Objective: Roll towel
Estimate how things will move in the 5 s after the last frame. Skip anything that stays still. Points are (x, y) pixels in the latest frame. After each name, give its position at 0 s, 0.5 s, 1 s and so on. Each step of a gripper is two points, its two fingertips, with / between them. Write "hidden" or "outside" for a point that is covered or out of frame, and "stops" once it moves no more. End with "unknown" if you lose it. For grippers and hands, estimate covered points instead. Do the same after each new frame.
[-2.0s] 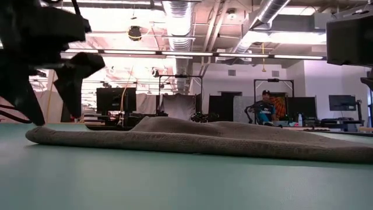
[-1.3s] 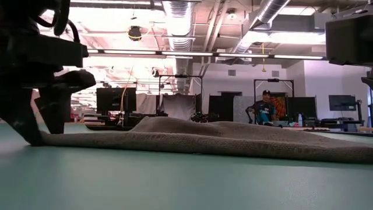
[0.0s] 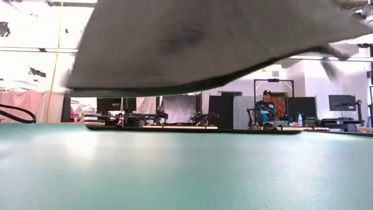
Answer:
gray towel: (197, 36) (195, 65) (203, 80) (210, 94) (215, 116) (216, 128) (210, 134) stops
left gripper: outside (121, 12)/(124, 11) (127, 39)/(130, 38) (107, 61)/(112, 59) (64, 72)/(70, 69) (35, 73)/(42, 69) (67, 50)/(71, 48) (96, 69)/(107, 65) (124, 103)/(136, 98) (146, 130)/(152, 125) (148, 144)/(153, 141)
right gripper: outside (259, 16)/(256, 15) (254, 20)/(251, 18) (276, 26)/(273, 24) (333, 66)/(330, 61) (345, 86)/(340, 79) (350, 91)/(345, 83) (353, 90)/(348, 83) (354, 90)/(349, 82) (354, 89)/(349, 81) (352, 87)/(347, 79)

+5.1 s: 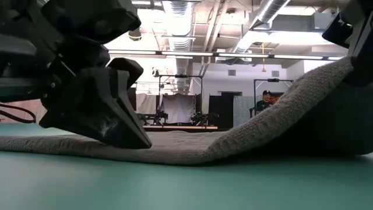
gray towel: (209, 134) (197, 117) (170, 113) (160, 119) (159, 118) (157, 117) (154, 115) (145, 114) (135, 125) (132, 130) (130, 130)
left gripper: (147, 148)/(152, 145) (146, 151)/(150, 149) (142, 153)/(147, 150) (142, 155)/(147, 152) (112, 150)/(118, 146) (81, 145)/(88, 141) (58, 141)/(65, 137) (61, 141)/(68, 137) (60, 136)/(68, 132) (56, 114)/(65, 110) outside
right gripper: (351, 86)/(347, 78) (252, 41)/(247, 36) (170, 34)/(166, 30) (136, 54)/(132, 48) (136, 51)/(131, 46) (135, 48)/(131, 43) (130, 43)/(126, 38) (107, 39)/(103, 33) (71, 77)/(67, 71) (61, 98)/(57, 91) (62, 99)/(58, 93)

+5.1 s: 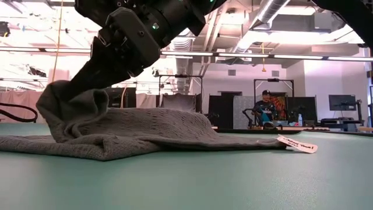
gray towel: (129, 130) (127, 127) (117, 122) (104, 121) (95, 124) (94, 131) (94, 135) stops
left gripper: outside outside outside outside outside outside outside outside outside (12, 94)/(19, 90) (9, 71)/(17, 67)
right gripper: (62, 100)/(58, 94) (55, 90)/(51, 84) (44, 64)/(40, 58) (19, 56)/(15, 50) (7, 66)/(4, 59) (6, 90)/(3, 84) (19, 89)/(15, 82) (41, 63)/(36, 56) (109, 92)/(99, 85) (198, 146)/(184, 140) (203, 95)/(186, 92)

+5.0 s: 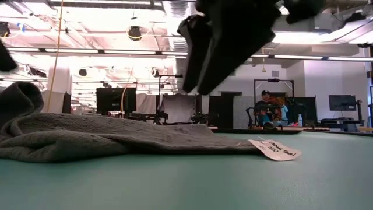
gray towel: (93, 134) (93, 134) (93, 135) (93, 136) (90, 136) (85, 136) (82, 133) (84, 125) (82, 119) (78, 116) (77, 122)
left gripper: (9, 71)/(17, 67) (38, 76)/(46, 75) (55, 103)/(61, 101) (72, 131)/(77, 127) (64, 143)/(70, 139) (54, 150)/(60, 146) stops
right gripper: (203, 95)/(186, 92) (226, 121)/(210, 117) (231, 128)/(213, 124) (235, 135)/(217, 130) (217, 145)/(203, 139) (195, 153)/(188, 145) (179, 137)/(175, 132) (141, 98)/(137, 94) (119, 85)/(116, 82) (118, 81)/(114, 78) (119, 78)/(116, 74)

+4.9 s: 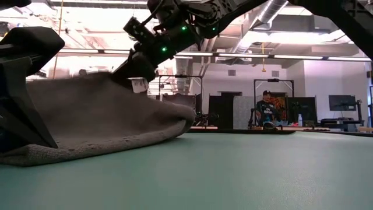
gray towel: (77, 117) (79, 139) (77, 139) (77, 140) (77, 140) (77, 138) (78, 137) (87, 138) (93, 139) stops
left gripper: (52, 151)/(58, 148) (52, 151)/(58, 148) (43, 151)/(49, 148) (42, 151)/(48, 148) (41, 151)/(48, 148) (41, 151)/(48, 148) (31, 148)/(38, 145) (83, 139)/(92, 135) outside outside outside
right gripper: (114, 81)/(111, 77) (139, 64)/(135, 59) (199, 99)/(195, 96) (186, 134)/(185, 120) (180, 123)/(177, 118) (175, 116)/(172, 113) (170, 82)/(167, 78) outside outside outside outside

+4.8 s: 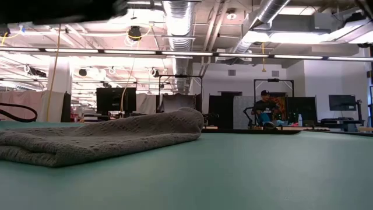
gray towel: (93, 139) (93, 139) (93, 139) (93, 139) (91, 137) (81, 129) (74, 131) (73, 139) (89, 152) (96, 154) (104, 156)
right gripper: outside outside (0, 138)/(0, 131) (0, 146)/(0, 138) (11, 138)/(17, 133) (17, 104)/(25, 98) (9, 92)/(15, 86) (5, 96)/(11, 91) (29, 128)/(42, 122) (40, 130)/(54, 124) (51, 132)/(65, 126)

